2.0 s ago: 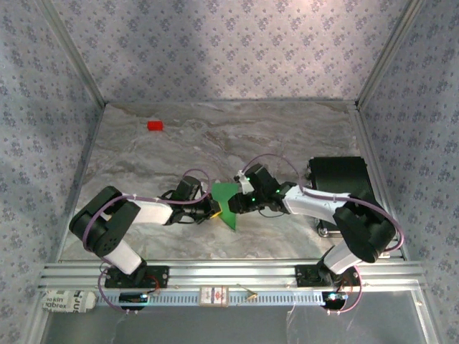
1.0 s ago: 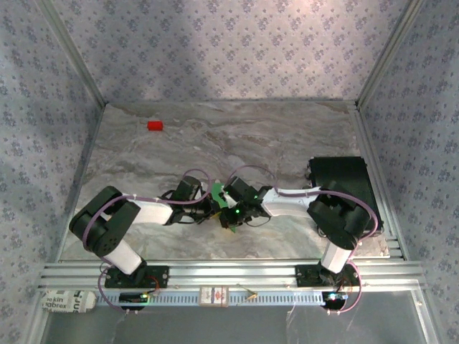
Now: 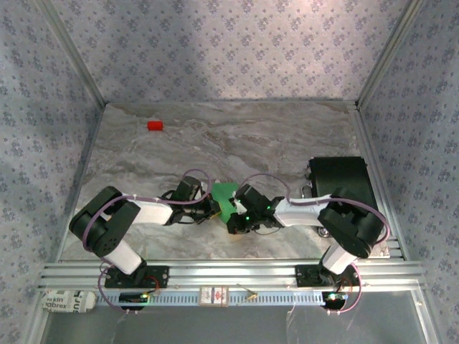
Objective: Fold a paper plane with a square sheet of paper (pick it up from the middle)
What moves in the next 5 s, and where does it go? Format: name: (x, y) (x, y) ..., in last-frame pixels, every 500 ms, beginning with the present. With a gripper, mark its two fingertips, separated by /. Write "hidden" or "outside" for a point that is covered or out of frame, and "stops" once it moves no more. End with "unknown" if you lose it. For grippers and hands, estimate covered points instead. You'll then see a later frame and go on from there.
robot's left gripper: (221, 211)/(221, 211) (221, 210)/(221, 210) (221, 210)/(221, 210) (222, 212)/(222, 211) (226, 215)/(226, 215) (222, 212)/(222, 212) (214, 206)/(214, 206) (212, 198)/(213, 197) (218, 208)/(218, 208) stops
robot's right gripper: (229, 230)/(229, 230) (230, 227)/(230, 227) (224, 222)/(224, 222) (230, 225)/(230, 225) (231, 225)/(231, 225) (231, 224)/(232, 224) (231, 223)/(232, 223) (232, 224)/(232, 224) (232, 223)/(232, 224) (221, 215)/(222, 215) (226, 222)/(227, 222)

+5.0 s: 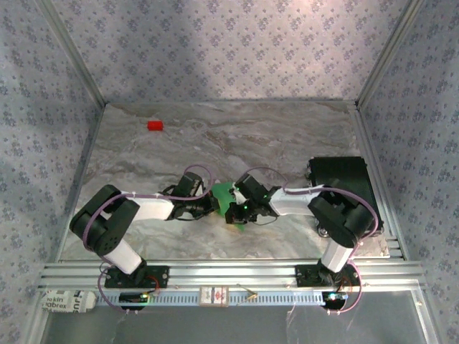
robot's left gripper: (219, 208)/(219, 208) (220, 208)/(220, 208) (220, 207)/(220, 207) (220, 207)/(220, 207) (228, 205)/(229, 205) (227, 212)/(228, 212) (216, 207)/(216, 207) (215, 204)/(217, 202) (221, 210)/(221, 210) stops
robot's right gripper: (227, 222)/(227, 222) (236, 226)/(236, 226) (245, 229)/(245, 229) (238, 224)/(238, 224) (238, 224)/(238, 224) (238, 223)/(238, 224) (238, 222)/(238, 222) (238, 222)/(238, 222) (240, 224)/(240, 224) (248, 229)/(248, 229) (248, 218)/(252, 218)

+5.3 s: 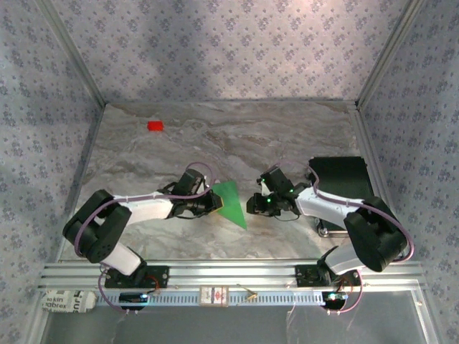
robot's left gripper: (220, 207)/(222, 206) (217, 203)/(221, 201) (209, 198)/(213, 196) (197, 201)/(203, 196) (199, 203)/(205, 198) (202, 203)/(210, 195) (209, 197)/(216, 189) (219, 194)/(223, 188) (221, 192)/(222, 190) stops
robot's right gripper: (248, 210)/(254, 211) (254, 199)/(261, 201) (255, 195)/(262, 197) (241, 196)/(251, 197) (237, 202)/(239, 202) (240, 200)/(240, 200) (240, 199)/(240, 199) (241, 199)/(242, 199) (243, 201)/(256, 200) (240, 222)/(249, 214) (235, 220)/(242, 212)

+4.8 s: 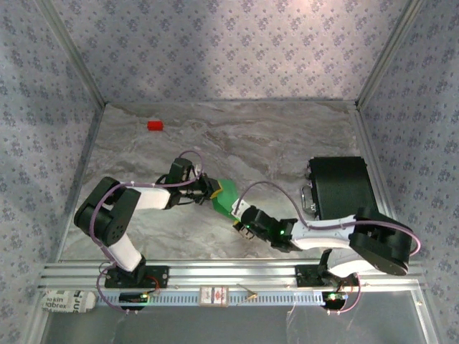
robot's left gripper: (222, 190)/(222, 189) (222, 190)/(223, 189) (222, 190)/(223, 189) (222, 190)/(223, 189) (222, 190)/(222, 189) (222, 190)/(222, 189) (222, 190)/(222, 189) (220, 191)/(223, 188) (209, 192)/(216, 182) (207, 194)/(213, 185) (208, 192)/(211, 188)
robot's right gripper: (237, 221)/(244, 213) (236, 218)/(241, 212) (237, 216)/(241, 212) (237, 215)/(241, 211) (238, 215)/(242, 212) (238, 215)/(242, 211) (238, 214)/(241, 211) (239, 212)/(240, 211) (236, 210)/(237, 210) (235, 213)/(235, 213) (232, 211)/(233, 211)

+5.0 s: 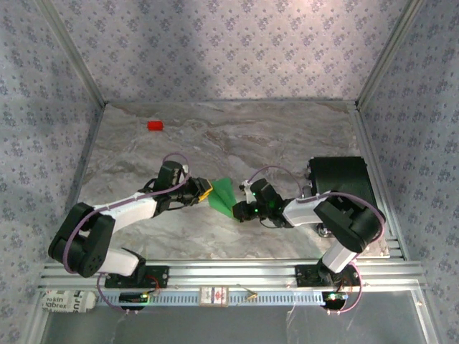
robot's left gripper: (209, 192)/(211, 188) (215, 194)/(217, 192) (218, 198)/(219, 197) (217, 200)/(218, 200) (217, 200)/(218, 200) (218, 198)/(219, 197) (226, 193)/(227, 192) (227, 193)/(228, 192) (227, 194)/(228, 193) (227, 194)/(229, 192) (221, 192)/(223, 191)

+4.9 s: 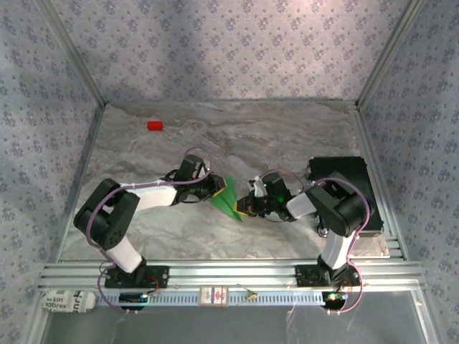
robot's left gripper: (223, 188)/(225, 186) (219, 199)/(219, 198) (219, 199)/(219, 199) (218, 200)/(218, 200) (217, 200)/(218, 199) (224, 192)/(225, 191) (227, 192)/(228, 192) stops

